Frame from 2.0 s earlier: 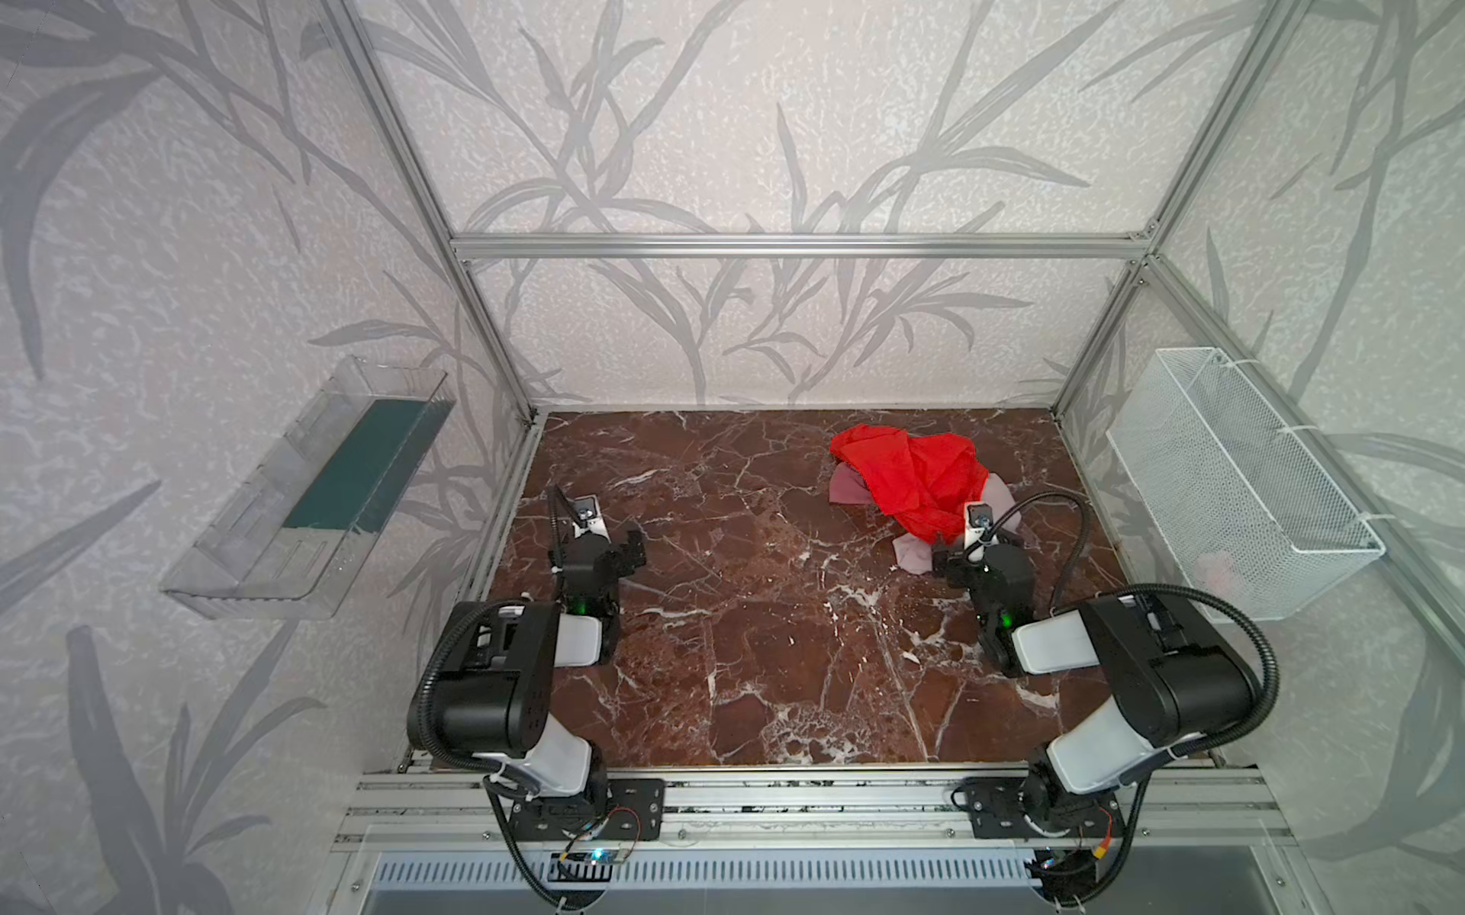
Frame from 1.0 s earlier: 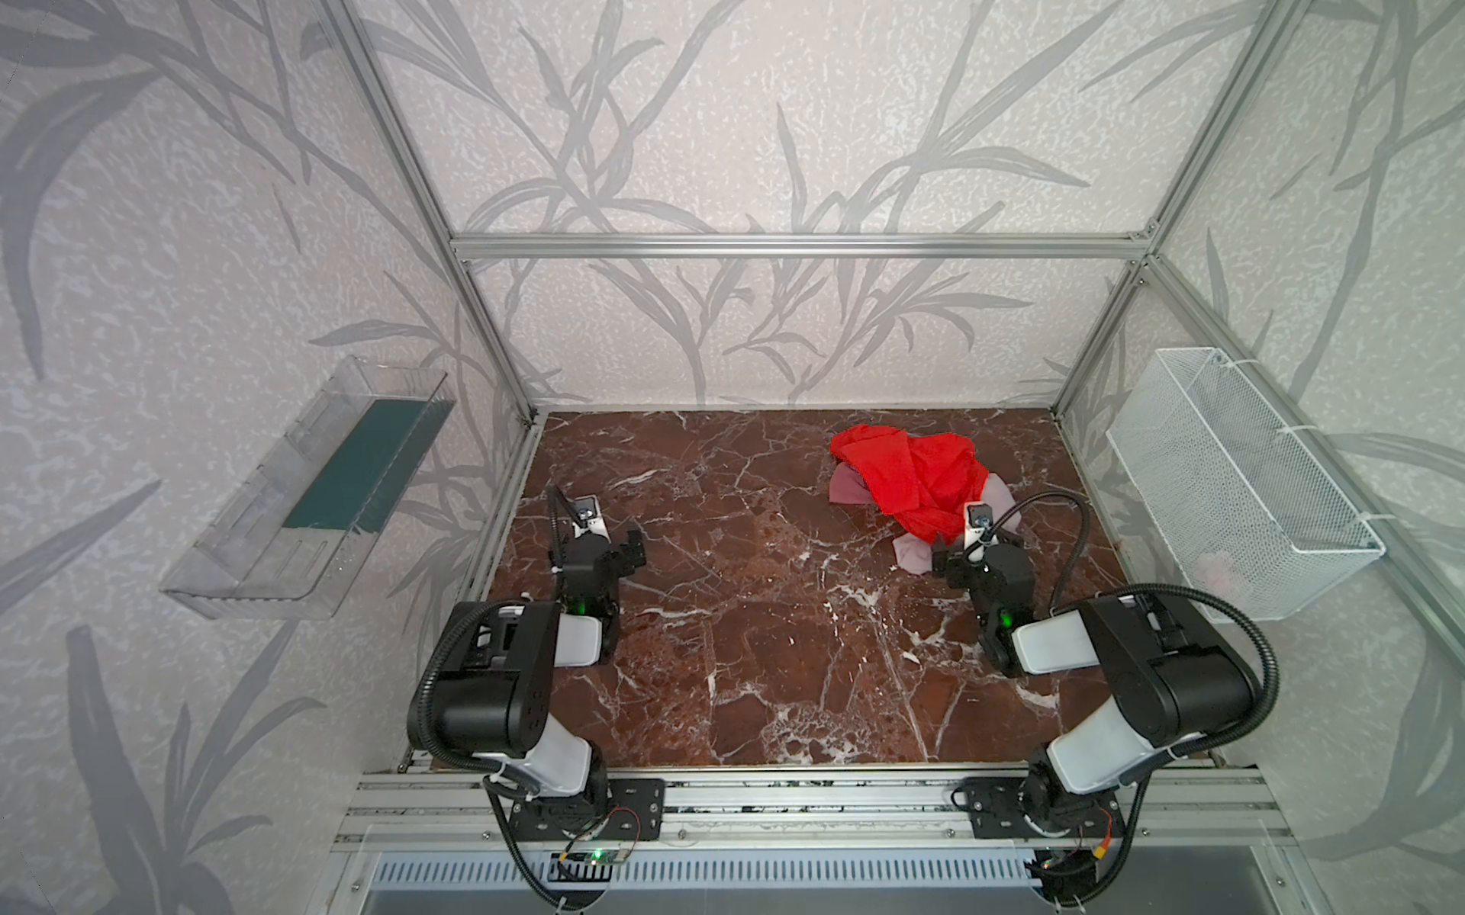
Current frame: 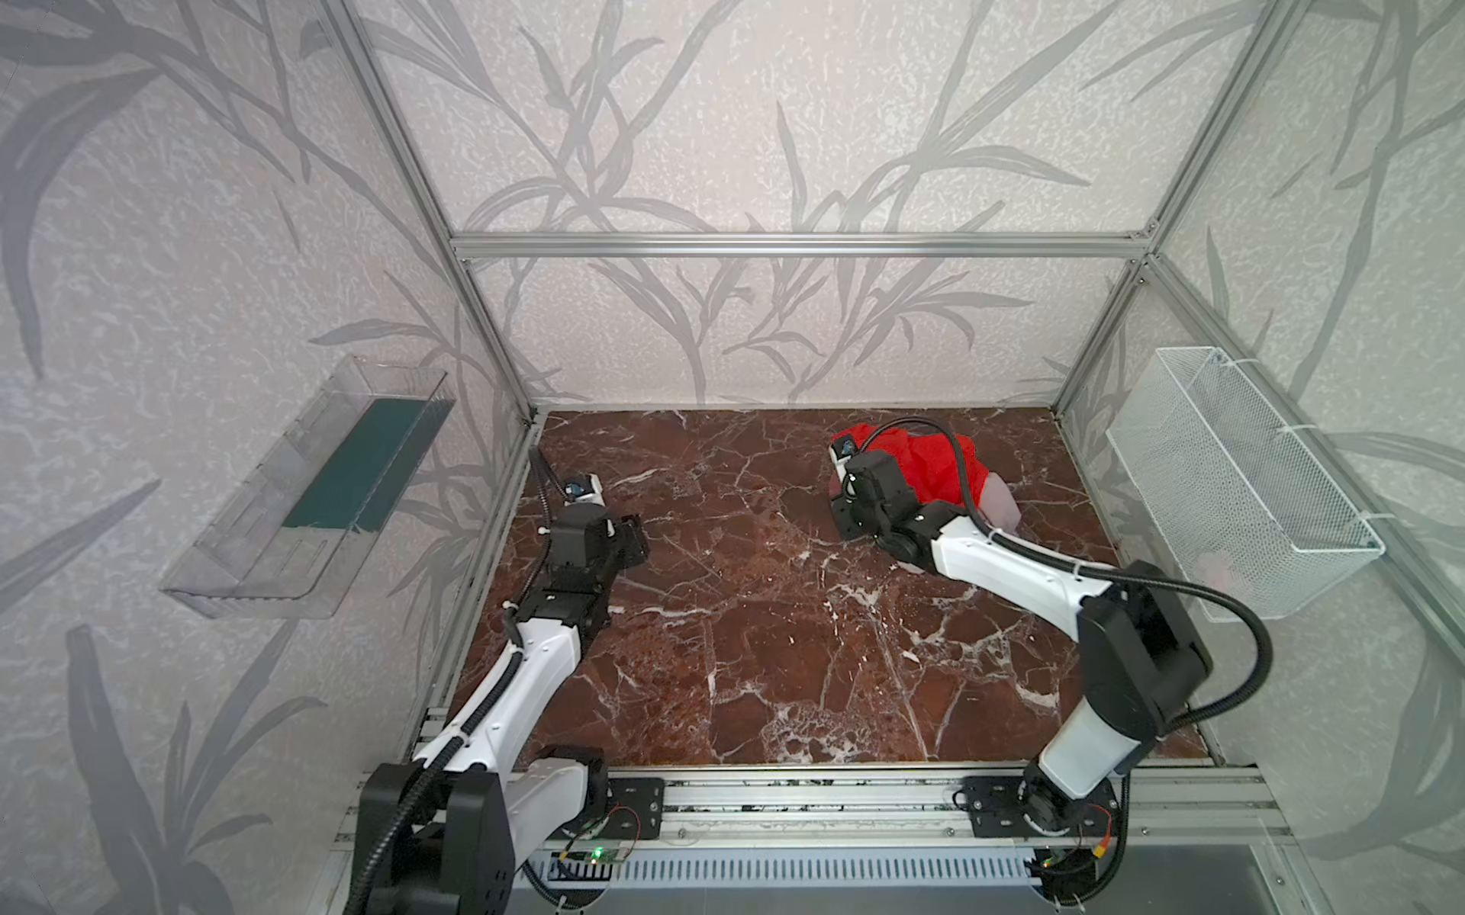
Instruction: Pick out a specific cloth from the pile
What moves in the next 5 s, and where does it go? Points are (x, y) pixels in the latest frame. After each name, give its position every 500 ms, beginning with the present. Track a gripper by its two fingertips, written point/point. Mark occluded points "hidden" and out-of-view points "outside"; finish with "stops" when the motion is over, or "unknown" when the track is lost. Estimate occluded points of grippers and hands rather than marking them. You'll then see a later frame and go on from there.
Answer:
bright red cloth: (913, 476) (914, 476) (920, 476) (920, 476) (920, 476) (920, 476) (914, 480) (899, 473) (884, 467) (867, 461) (861, 473)
robot's left gripper: (607, 525)/(638, 515) (612, 529)/(643, 520) (613, 530)/(644, 521) (613, 530)/(644, 522) (612, 528)/(643, 520) (612, 527)/(642, 519) (614, 529)/(644, 519) (624, 534)/(652, 522) (624, 521)/(652, 510) (624, 511)/(653, 500) (625, 500)/(653, 490)
robot's right gripper: (834, 499)/(860, 489) (811, 505)/(831, 497) (823, 495)/(840, 489) (822, 493)/(836, 488) (822, 492)/(836, 487) (833, 493)/(833, 493) (852, 475)/(852, 475) (880, 438)/(880, 438) (923, 399)/(923, 399) (965, 329)/(965, 329) (966, 264)/(966, 264)

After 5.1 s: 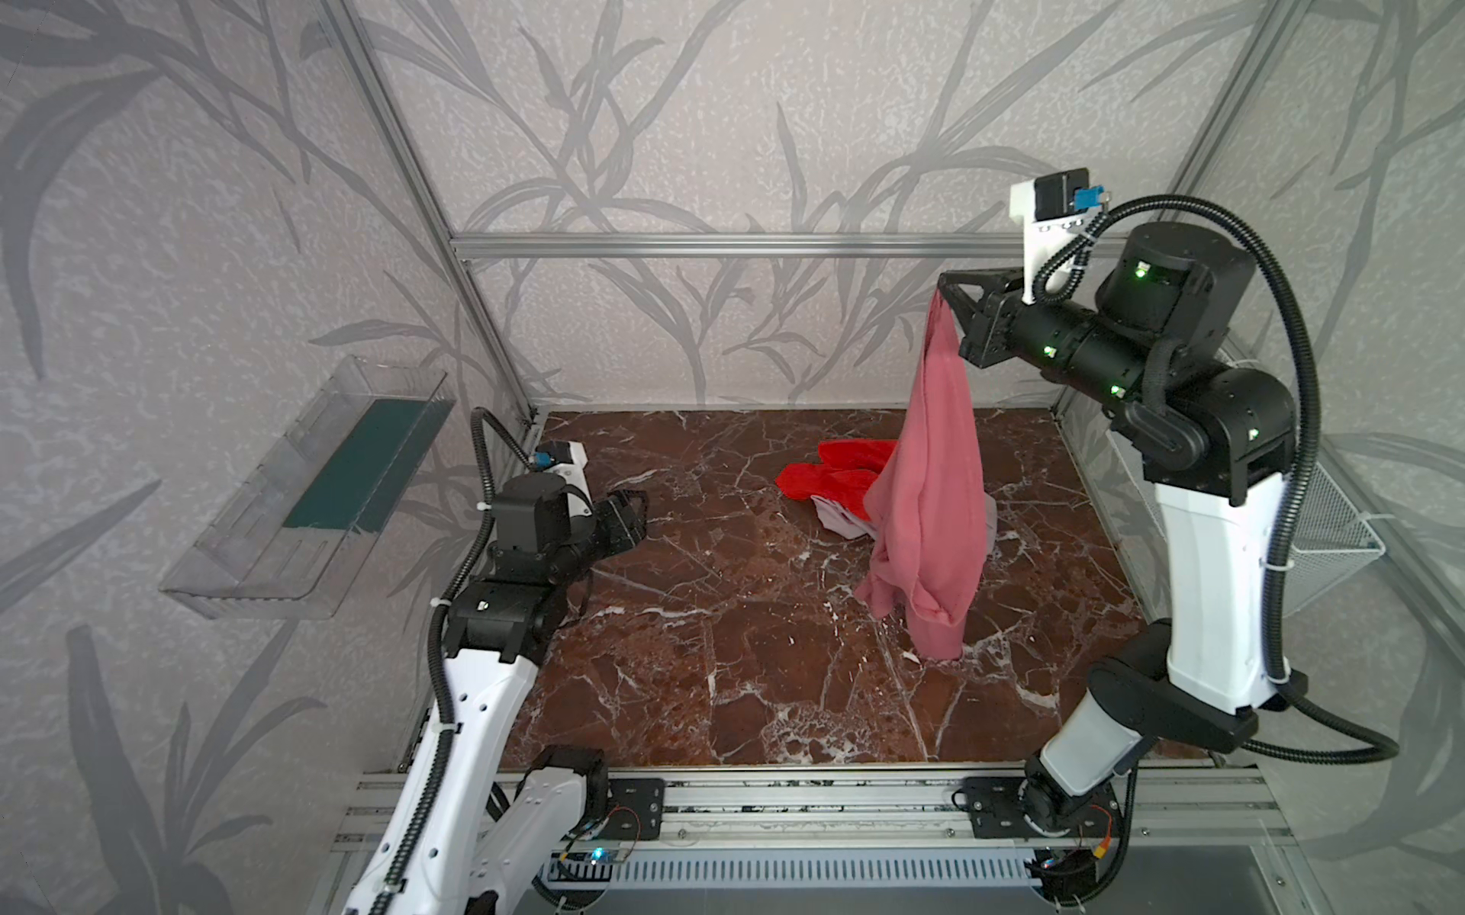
dusty rose cloth: (932, 499) (811, 493) (731, 535) (717, 565) (708, 589) (698, 601) (684, 592) stops
robot's left gripper: (618, 504)/(647, 493) (593, 520)/(625, 510) (580, 536)/(613, 525) (574, 543)/(607, 532) (574, 545)/(607, 534) (623, 554)/(648, 545) (756, 558)/(777, 558) (781, 562)/(800, 563) (769, 560)/(791, 562) (767, 572)/(789, 576) (770, 572)/(784, 575)
robot's right gripper: (936, 279)/(936, 279) (804, 334)/(804, 334) (711, 373)/(711, 373) (613, 437)/(613, 437) (559, 521)/(578, 511) (641, 551)/(664, 534) (823, 551)/(847, 542) (885, 562)/(910, 558) stops

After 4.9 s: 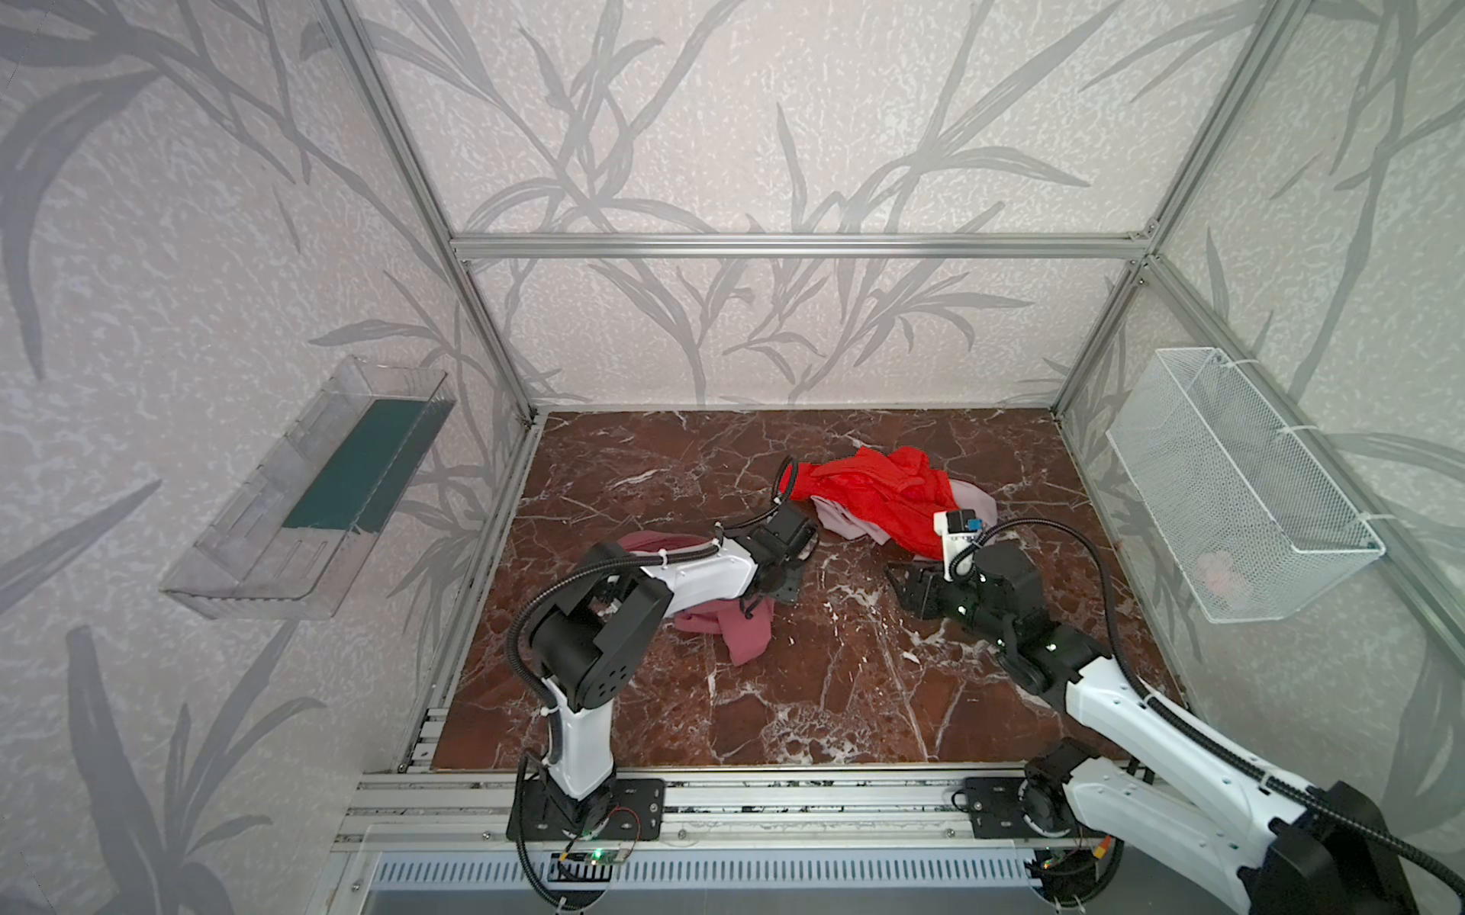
dusty rose cloth: (684, 592) (686, 588) (686, 581) (685, 575) (659, 576) stops
robot's left gripper: (768, 572)/(788, 576) (779, 570)/(779, 570) (786, 525)/(786, 525) (719, 502)/(719, 502) (632, 492)/(632, 492) (599, 508)/(599, 508) (595, 526)/(617, 517) (662, 545)/(684, 540) (698, 574)/(720, 572) (703, 581)/(725, 579) (706, 580)/(706, 580)

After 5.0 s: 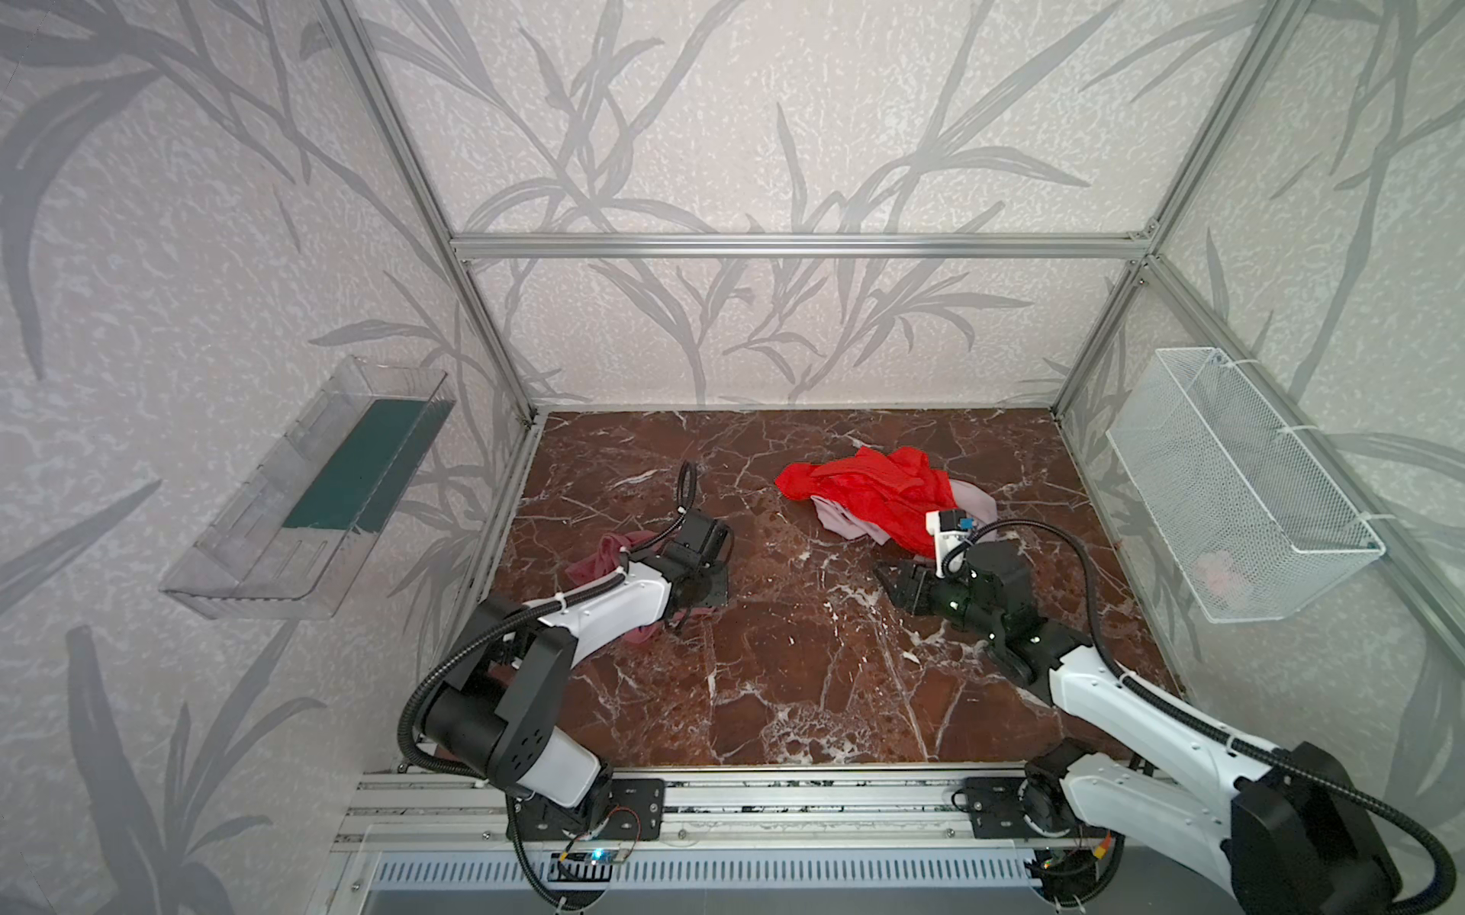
dusty rose cloth: (650, 581) (645, 581) (645, 581) (645, 581) (645, 581) (645, 579) (634, 551) (601, 521) (588, 508) stops
robot's left gripper: (706, 581)/(707, 581) (650, 523)/(650, 523) (618, 535)/(618, 535) (622, 541)/(643, 533) (652, 557)/(669, 552) (657, 586)/(673, 581) (639, 552)/(653, 546) (606, 515)/(618, 507) (638, 497)/(659, 489) (600, 518)/(651, 504) (566, 536)/(621, 523)
robot's right gripper: (874, 565)/(896, 566) (874, 568)/(895, 569) (874, 568)/(895, 569) (871, 571)/(893, 572) (869, 568)/(890, 570) (871, 570)/(893, 572) (878, 569)/(901, 570) (879, 564)/(902, 564) (905, 551)/(933, 549) (968, 541)/(1009, 540) (958, 545)/(999, 541)

